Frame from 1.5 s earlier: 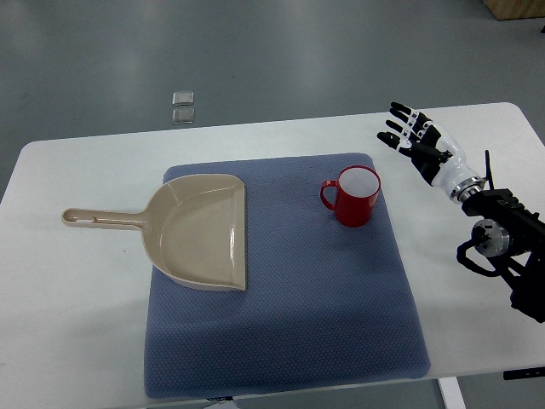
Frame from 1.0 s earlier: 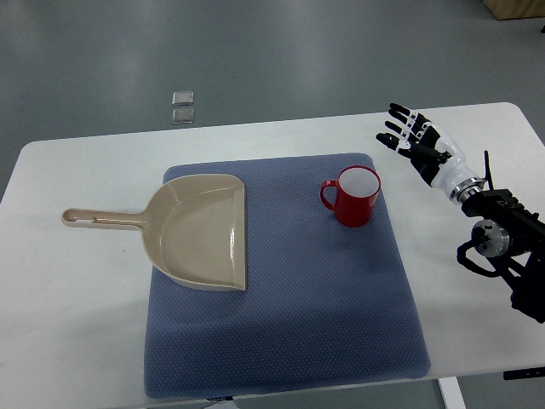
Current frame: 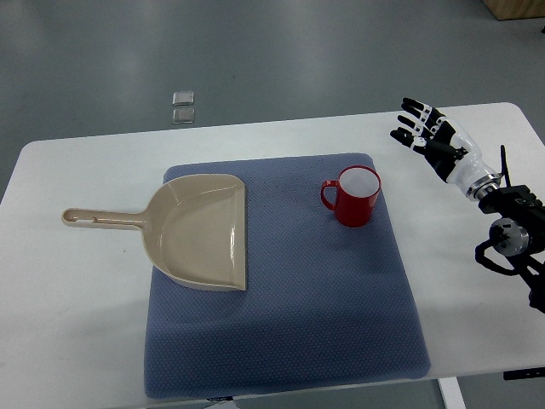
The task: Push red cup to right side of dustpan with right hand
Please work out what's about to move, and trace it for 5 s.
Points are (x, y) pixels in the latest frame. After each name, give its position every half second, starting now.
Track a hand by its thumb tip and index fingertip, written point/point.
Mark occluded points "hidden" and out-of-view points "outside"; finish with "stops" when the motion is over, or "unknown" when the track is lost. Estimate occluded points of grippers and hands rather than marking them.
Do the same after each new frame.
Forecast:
red cup: (354, 196) (354, 196) (354, 196) (354, 196) (354, 196) (354, 196) (354, 196) (354, 196) (351, 197) (346, 198) (334, 202)
right robot hand: (392, 133)/(404, 100) (386, 155)/(394, 117) (380, 178)/(384, 134) (373, 196)/(375, 150) (372, 200)/(374, 155) (369, 201)/(370, 155) (357, 206)/(358, 160) (347, 208)/(348, 161) (338, 208)/(340, 162) (330, 208)/(332, 163) (314, 213)/(318, 168)

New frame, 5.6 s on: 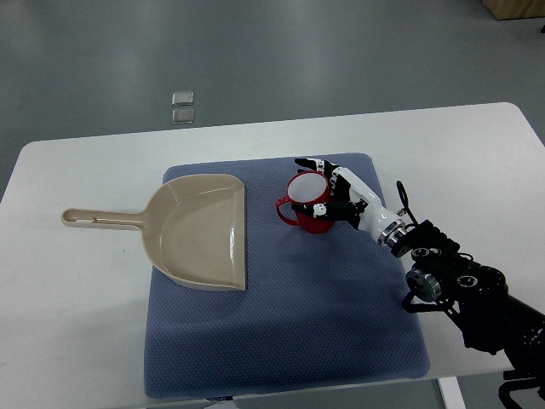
red cup: (308, 202) (311, 205) (306, 207) (302, 207) (297, 210) (289, 216) (278, 223) (266, 232) (262, 236) (259, 240) (258, 242)
right robot hand: (292, 206)/(295, 161) (290, 214)/(292, 169) (287, 215)/(290, 170) (284, 213)/(286, 171) (279, 216)/(280, 174) (270, 223)/(269, 180) (260, 232)/(258, 187) (250, 240)/(245, 194) (246, 244)/(240, 197) (242, 248)/(235, 201) (241, 252)/(233, 203)

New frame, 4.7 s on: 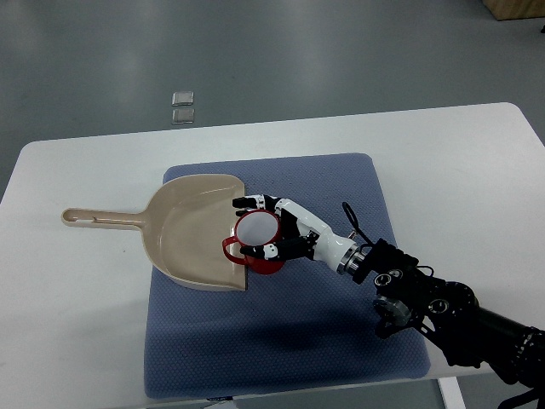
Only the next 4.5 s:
right robot hand: (241, 250)/(233, 202) (241, 253)/(233, 204) (241, 257)/(233, 206) (240, 257)/(231, 206) (246, 258)/(236, 207) (254, 259)/(243, 207) (261, 259)/(250, 207) (272, 259)/(260, 207) (307, 229)/(298, 179) (349, 167)/(355, 125)

